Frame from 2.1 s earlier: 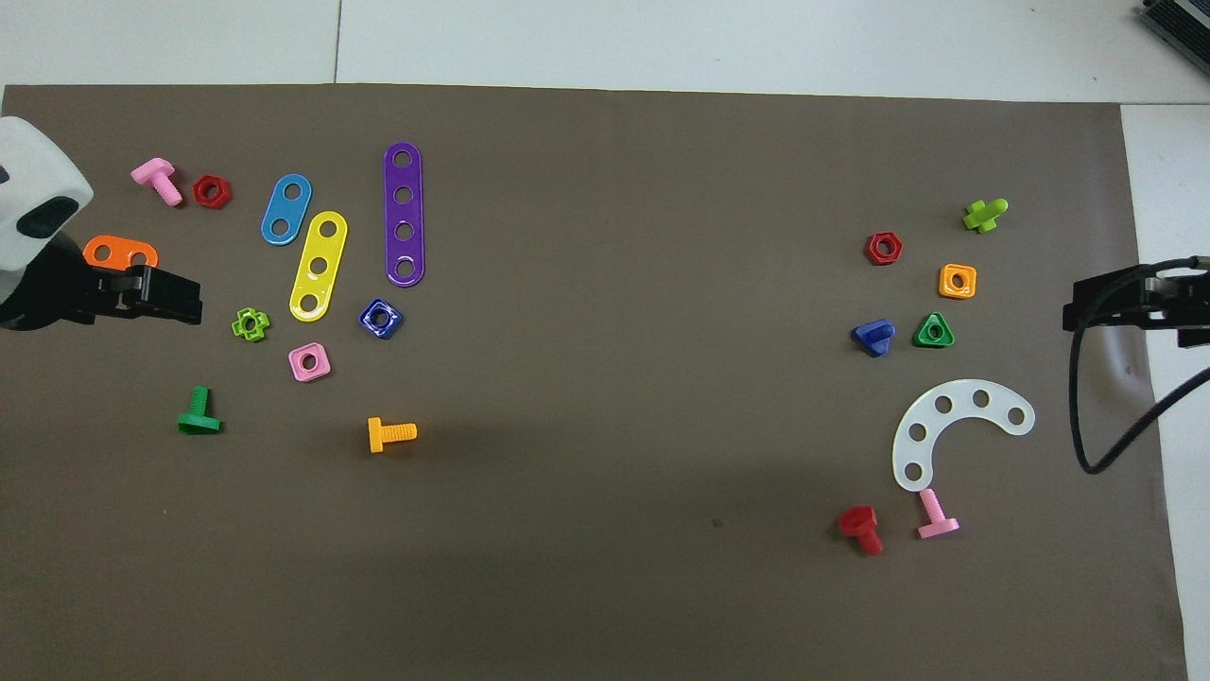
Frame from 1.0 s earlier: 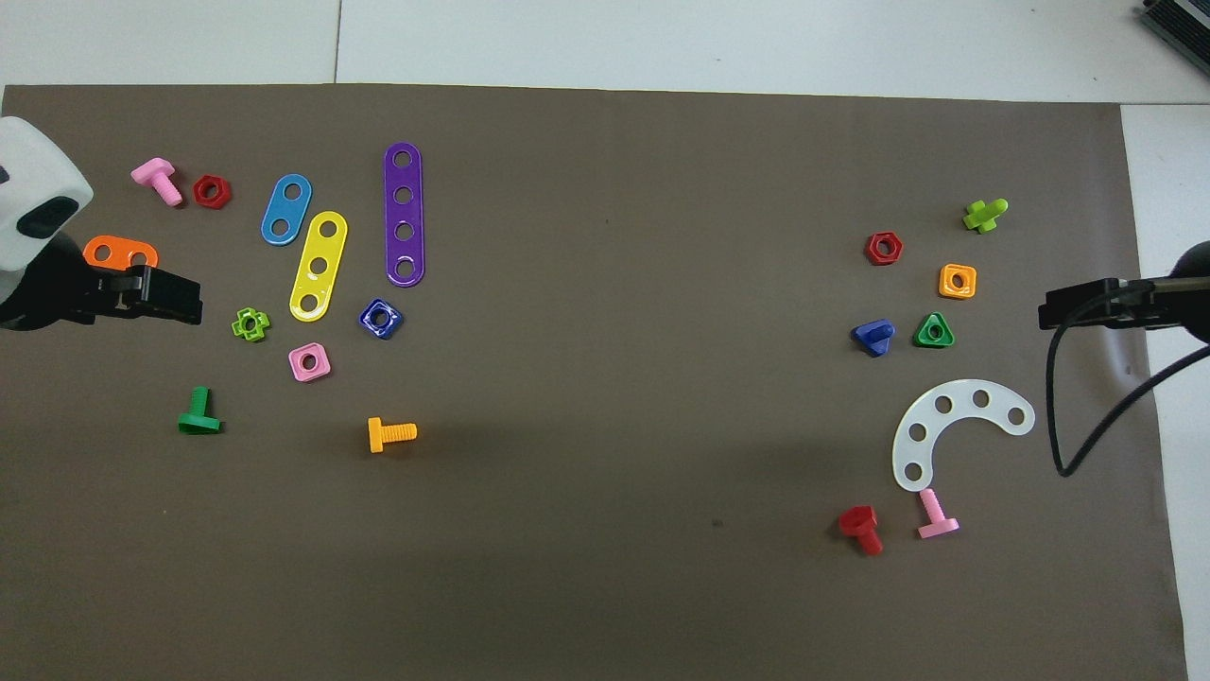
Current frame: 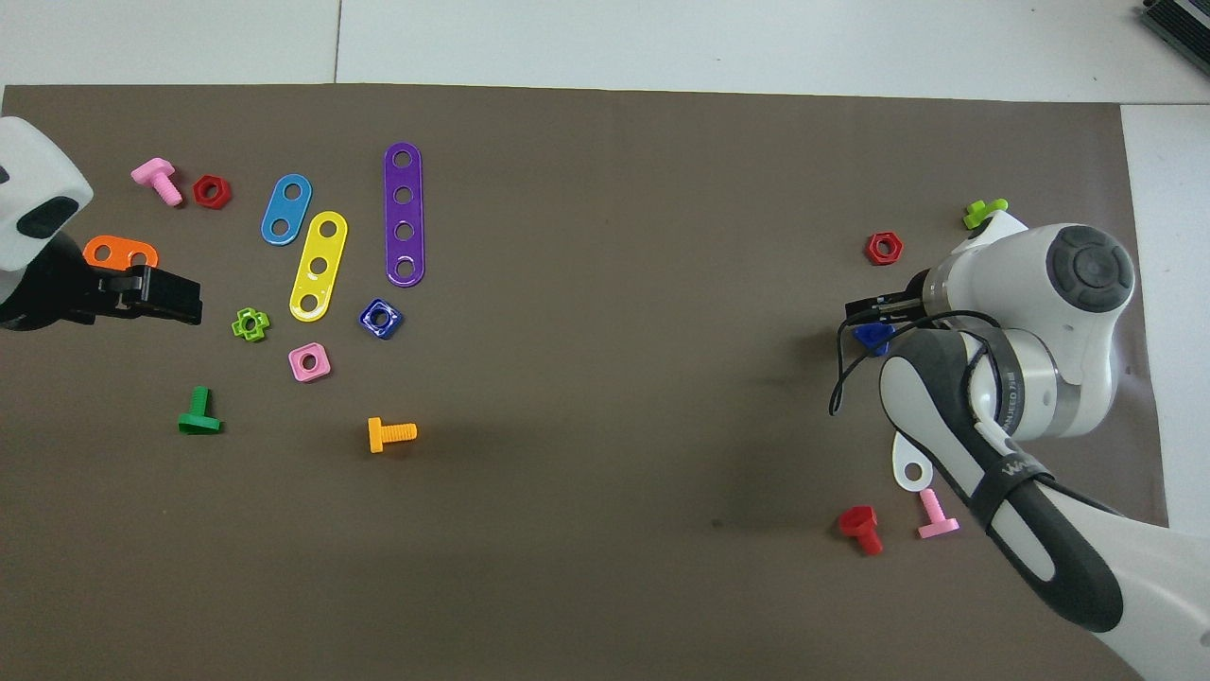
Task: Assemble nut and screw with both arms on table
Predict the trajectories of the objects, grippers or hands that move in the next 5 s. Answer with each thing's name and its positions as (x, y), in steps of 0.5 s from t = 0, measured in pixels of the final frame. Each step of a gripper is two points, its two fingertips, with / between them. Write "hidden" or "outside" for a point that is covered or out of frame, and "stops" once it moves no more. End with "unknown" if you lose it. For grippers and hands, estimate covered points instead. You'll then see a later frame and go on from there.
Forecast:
blue triangular-head screw: (873, 337) (875, 339) (877, 340) (875, 316) (815, 292) (660, 293) hidden hidden (596, 327) stops
robot's left gripper: (188, 309)/(85, 310) (188, 309)/(85, 310) (188, 309)/(85, 310) (190, 309)/(88, 310) (198, 298)/(98, 299) (235, 296)/(147, 298) (311, 290)/(240, 281) (364, 301)/(307, 280) (397, 319)/(352, 292) (396, 329)/(354, 301) (392, 329)/(359, 306)
robot's right gripper: (911, 316)/(862, 324) (901, 327)/(866, 332) (889, 329)/(876, 331) (897, 304)/(883, 305) (792, 260)/(777, 259) (655, 292)/(641, 289) (609, 314)/(596, 312) (626, 318)/(579, 308) (787, 263)/(711, 243) (1008, 258)/(917, 244) (1176, 301)/(1068, 285)

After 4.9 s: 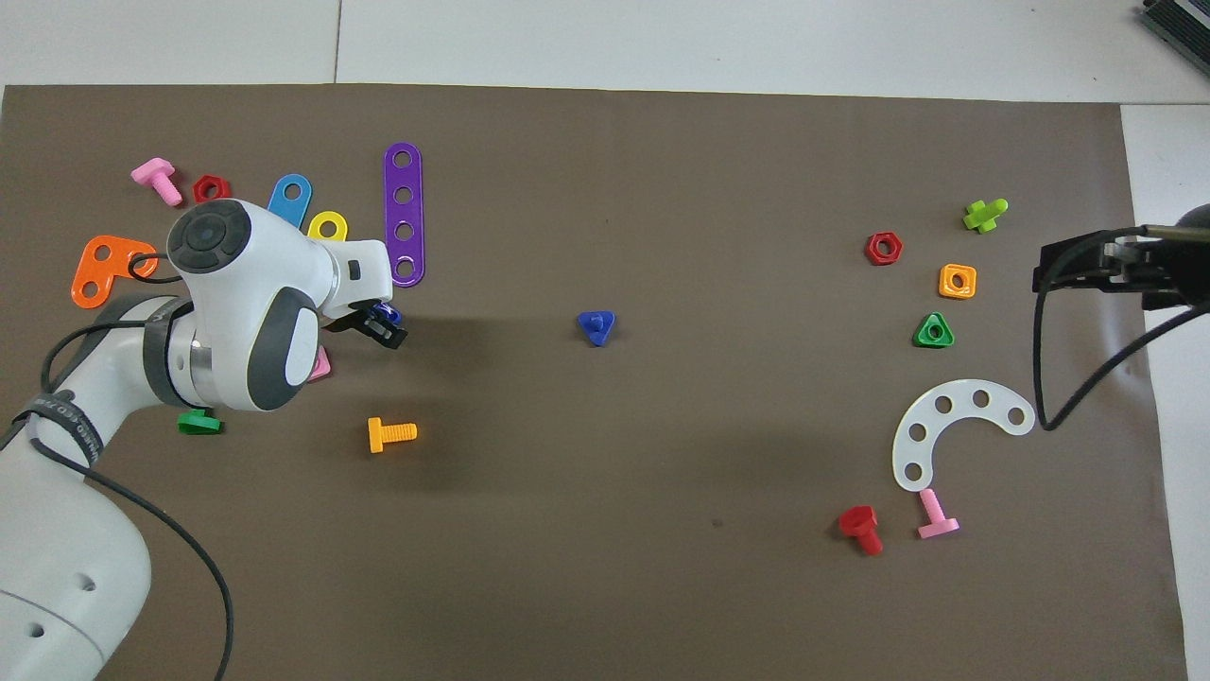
blue square nut: (380, 318) (392, 310) (405, 302) (452, 307) (528, 317) (571, 318) (582, 318) (593, 318) stops
robot's left gripper: (392, 329)/(358, 306) (392, 327)/(367, 310) (401, 313)/(371, 303) (464, 298)/(429, 299) (547, 318)/(513, 324) (592, 303)/(558, 312) (605, 297)/(571, 305) (612, 308)/(579, 315) (618, 326)/(585, 332) (617, 319)/(584, 326) (609, 317)/(576, 324)

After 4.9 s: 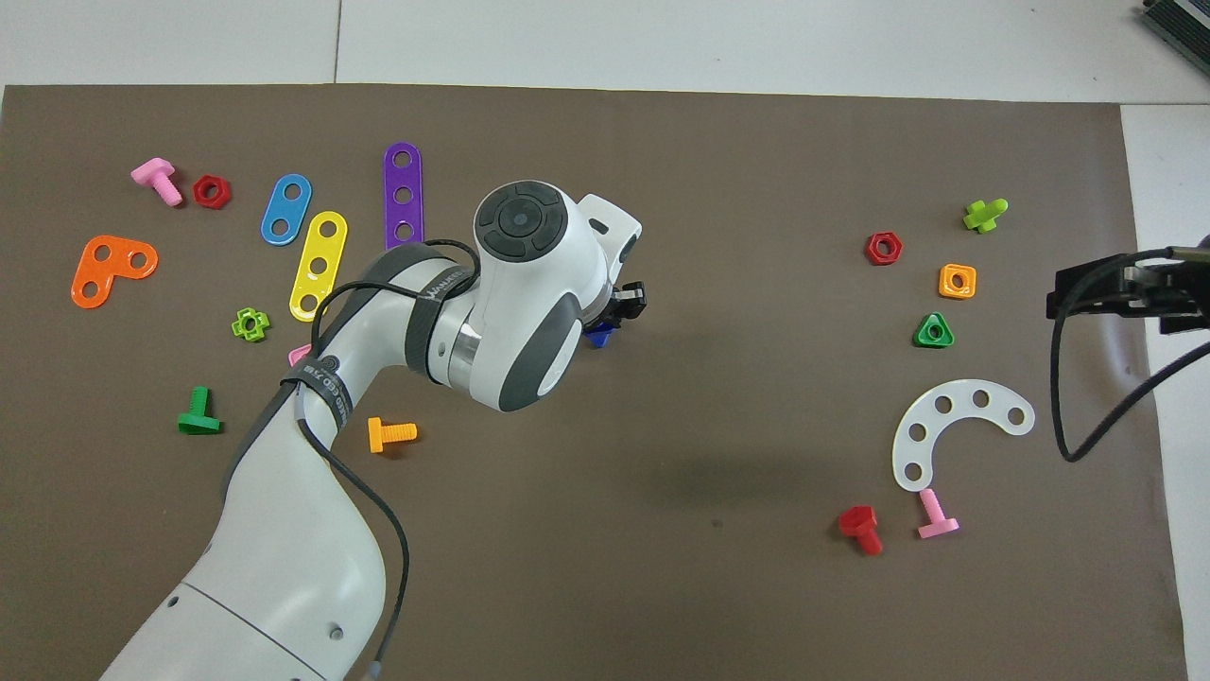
robot's left gripper: (609, 316)/(577, 323) (609, 319)/(577, 326) (608, 320)/(576, 327) (616, 316)/(567, 327) (555, 274)/(504, 286) (362, 208)/(309, 220) (253, 225)/(197, 231) (226, 272)/(163, 280) (162, 335)/(82, 342) (153, 351)/(44, 358) (152, 348)/(40, 353)

